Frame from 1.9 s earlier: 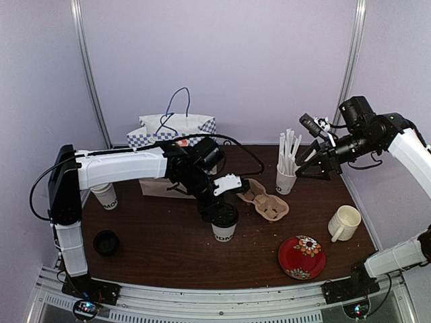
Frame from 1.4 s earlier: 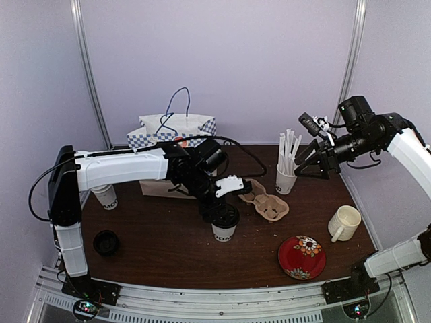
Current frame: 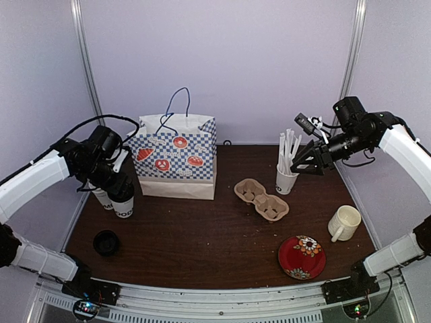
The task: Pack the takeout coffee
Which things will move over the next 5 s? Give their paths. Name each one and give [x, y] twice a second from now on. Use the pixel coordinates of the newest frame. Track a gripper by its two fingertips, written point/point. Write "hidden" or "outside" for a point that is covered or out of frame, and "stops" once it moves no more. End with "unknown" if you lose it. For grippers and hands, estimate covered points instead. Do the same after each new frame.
white coffee cup with black lid: [122, 200] [124, 193] [129, 189] stops
white paper cup: [104, 193] [104, 193] [104, 193] [104, 193] [104, 193] [104, 193] [104, 193] [103, 193] [96, 188] [97, 190] [98, 193]
white paper cup: [103, 190] [103, 190] [103, 190] [103, 190] [103, 190] [103, 190] [103, 190] [101, 190] [95, 186] [95, 187] [96, 190]
robot's left gripper: [113, 184]/[130, 191] [115, 176]/[133, 180] [120, 175]/[137, 177] [118, 177]/[138, 179] [107, 165]/[123, 166] [99, 178]/[111, 179] [105, 184]/[111, 185] [107, 183]/[108, 184] [104, 182]/[105, 182] [107, 177]/[107, 177] [105, 182]/[105, 182]

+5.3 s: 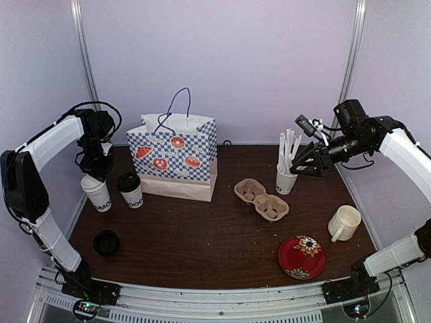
white paper cup: [97, 194] [102, 191] [100, 197] [95, 195] [115, 178] [151, 174] [184, 171] [185, 176] [202, 180] [220, 209] [226, 208]
white paper cup: [96, 192] [100, 188] [99, 194] [94, 192] [113, 175] [148, 171] [181, 169] [180, 172] [172, 163] [123, 152] [84, 197]
robot's left gripper: [104, 181]/[104, 181] [106, 177]/[106, 177] [106, 184]/[106, 184] [102, 183]/[102, 183] [113, 166]/[113, 166] [156, 160]/[156, 160] [173, 154]/[173, 154] [174, 157]/[174, 157] [159, 149]/[159, 149] [121, 146]/[121, 146] [90, 190]/[91, 190]
robot's right gripper: [292, 171]/[293, 163] [291, 171]/[292, 164] [291, 171]/[292, 164] [290, 171]/[292, 164] [282, 180]/[281, 168] [225, 191]/[227, 172] [200, 197]/[206, 178] [200, 201]/[202, 188] [215, 199]/[215, 186] [235, 225]/[233, 212] [245, 225]/[240, 212]

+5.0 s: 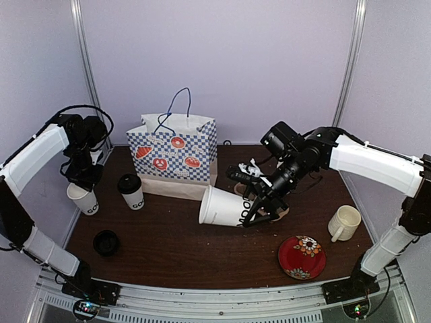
white paper cup: [226, 208] [224, 203] [222, 196] [220, 190] [220, 185] [220, 179] [211, 204] [201, 225] [198, 229] stops
white paper cup: [84, 197] [90, 200] [96, 201] stops
robot's left gripper: [90, 190]/[91, 190] [103, 194]/[104, 194] [101, 178]/[112, 181] [167, 140]/[172, 154] [200, 171]/[203, 183] [203, 180]/[203, 180] [202, 207]/[203, 207] [200, 229]/[200, 229] [199, 230]/[199, 234] [187, 207]/[192, 225] [107, 220]/[121, 228]
robot's right gripper: [245, 225]/[240, 212] [245, 225]/[240, 212] [244, 221]/[239, 209] [239, 207]/[235, 197] [237, 201]/[233, 192] [238, 200]/[234, 187] [297, 160]/[299, 149] [313, 145]/[318, 141] [312, 145]/[316, 142] stops

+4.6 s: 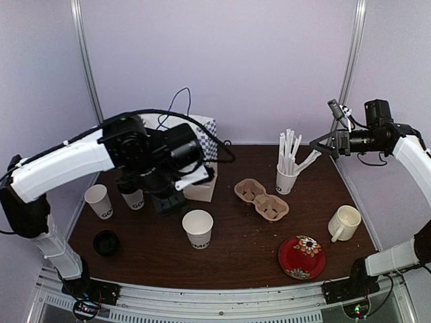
black plastic lid: [106, 242] [106, 242] [106, 242] [106, 242] [102, 233] [146, 179] [172, 160] [198, 141] [214, 129] [215, 129] [220, 139]
robot's left gripper: [171, 192]/[179, 211] [106, 225]/[121, 232] [112, 240]/[122, 242] [114, 243]/[117, 243] [112, 237]/[113, 237] [152, 185]/[153, 185] [205, 143]/[206, 143] [214, 133]/[214, 133] [216, 131]/[216, 131] [217, 130]/[217, 130] [215, 138]/[217, 139]
robot's right gripper: [311, 145]/[314, 143] [311, 144]/[313, 142] [311, 143]/[313, 142] [311, 143]/[313, 141] [310, 143]/[313, 141] [303, 144]/[305, 141] [254, 130]/[253, 135] [225, 123]/[219, 138] [223, 121]/[215, 137] [222, 123]/[214, 137] [219, 132]/[214, 143]

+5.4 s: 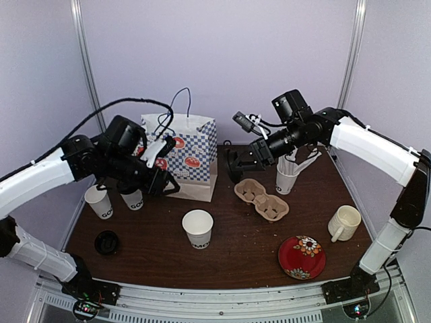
white paper cup: [198, 229] [198, 229] [201, 228] [210, 225] [221, 224] stops
black plastic lid: [234, 166] [228, 182] [230, 189] [232, 191] [235, 193] [227, 202] [223, 210] [224, 215] stops
robot's left gripper: [168, 184]/[179, 190] [157, 226]/[170, 233] [179, 228]/[188, 237] [197, 234]/[202, 242] [209, 230]/[214, 239] [177, 208]/[195, 217] [159, 205]/[180, 207] [158, 204]/[178, 206] [159, 205]/[178, 206] [163, 209]/[181, 211] [170, 209]/[186, 210]
robot's right gripper: [232, 169]/[237, 164] [230, 188]/[234, 173] [231, 197]/[234, 181] [232, 198]/[235, 183] [235, 201]/[238, 185] [229, 209]/[231, 193] [225, 217]/[227, 198] [224, 223]/[226, 203] [224, 227]/[225, 205] [223, 226]/[224, 202] [224, 225]/[226, 199]

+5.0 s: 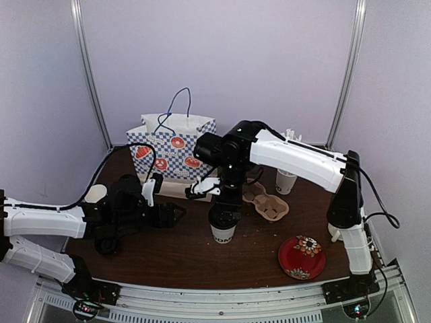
robot's left gripper: [168, 209]/[185, 211] [190, 208]/[203, 206] [197, 213]/[207, 210] [201, 213]/[211, 211] [202, 214]/[211, 211] [202, 211]/[210, 208] [204, 210]/[213, 207] [204, 212]/[214, 211] [205, 202]/[216, 201] [210, 208]/[221, 208] [211, 209]/[220, 208]
robot's right gripper: [223, 225]/[225, 199] [246, 204]/[252, 188] [243, 205]/[247, 203] [239, 207]/[244, 206] [236, 210]/[240, 209] [234, 211]/[239, 212] [234, 210]/[242, 210] [236, 205]/[244, 204] [239, 222]/[248, 217] [235, 229]/[245, 221] [235, 230]/[245, 222]

